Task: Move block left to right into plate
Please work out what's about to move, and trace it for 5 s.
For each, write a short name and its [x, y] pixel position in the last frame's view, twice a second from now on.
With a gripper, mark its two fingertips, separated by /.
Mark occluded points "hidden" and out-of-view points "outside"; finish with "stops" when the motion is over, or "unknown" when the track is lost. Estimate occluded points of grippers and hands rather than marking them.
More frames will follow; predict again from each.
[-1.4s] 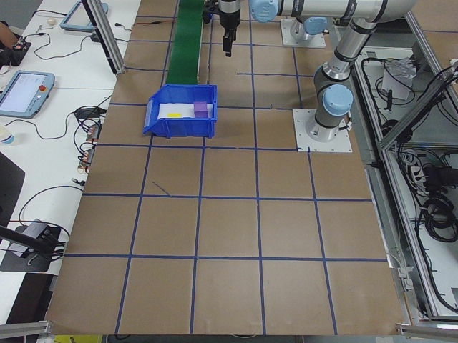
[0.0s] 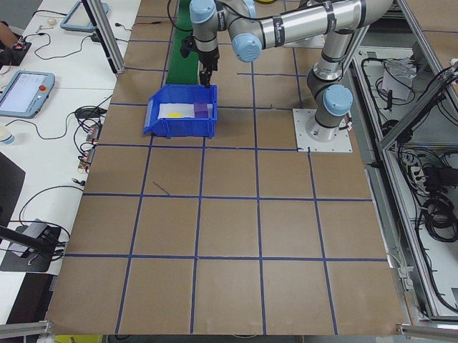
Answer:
purple block: [201, 111] [201, 111] [201, 111] [200, 111] [199, 111] [195, 89] [190, 59] [187, 62] [185, 65] [186, 62] [188, 58]
black two-finger gripper: [208, 87]/[204, 73] [206, 99]/[202, 85] [205, 110]/[201, 97] [203, 116]/[199, 104] [200, 116]/[197, 105] [198, 93]/[196, 82] [195, 64]/[196, 52] [193, 65]/[195, 53] [191, 66]/[194, 54] [184, 73]/[191, 61] [175, 83]/[189, 69]

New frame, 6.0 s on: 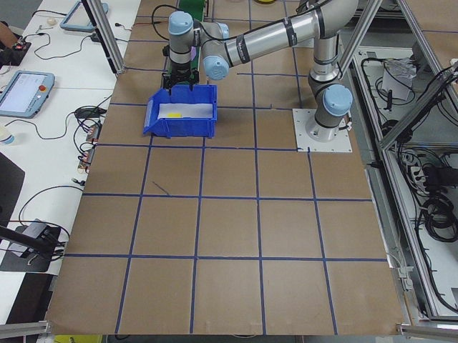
purple block: [189, 50] [189, 46] [189, 42] [189, 38] [190, 34] [190, 31] hidden hidden hidden hidden hidden
yellow block: [174, 119] [174, 119] [174, 119] [174, 119] [175, 118] [177, 117] [184, 97] [194, 69] [192, 68] stops
black two-finger gripper: [170, 94]/[192, 91] [166, 104]/[188, 100] [163, 114]/[185, 110] [163, 118]/[185, 114] [165, 120]/[185, 115] [167, 120]/[185, 115] [175, 98]/[192, 92] [185, 69]/[201, 61] [184, 68]/[199, 61] stops

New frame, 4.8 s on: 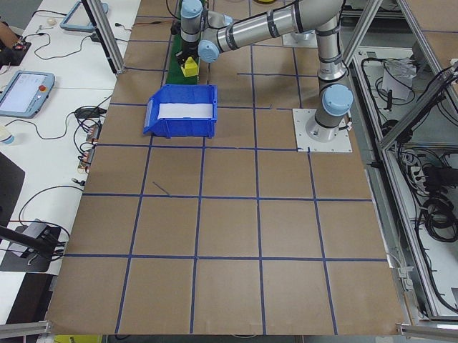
yellow block: [190, 67] [188, 68] [186, 69] [186, 64] [187, 60] [187, 56] [188, 52] [188, 47] [189, 43] [189, 39] [190, 35]
black two-finger gripper: [182, 67]/[196, 60] [181, 65]/[197, 58] [180, 63]/[198, 55] [204, 59]/[220, 47] [222, 57]/[236, 42] [223, 60]/[237, 44] [223, 60]/[234, 44] [223, 61]/[230, 44] [224, 62]/[228, 45] stops

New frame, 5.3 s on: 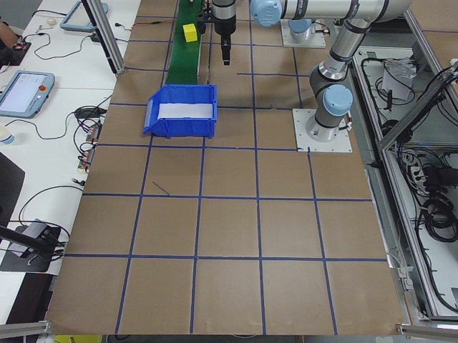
yellow block: [190, 33] [191, 29] [191, 26] [191, 22] [192, 18] [192, 15] [193, 11] [193, 6] hidden hidden hidden

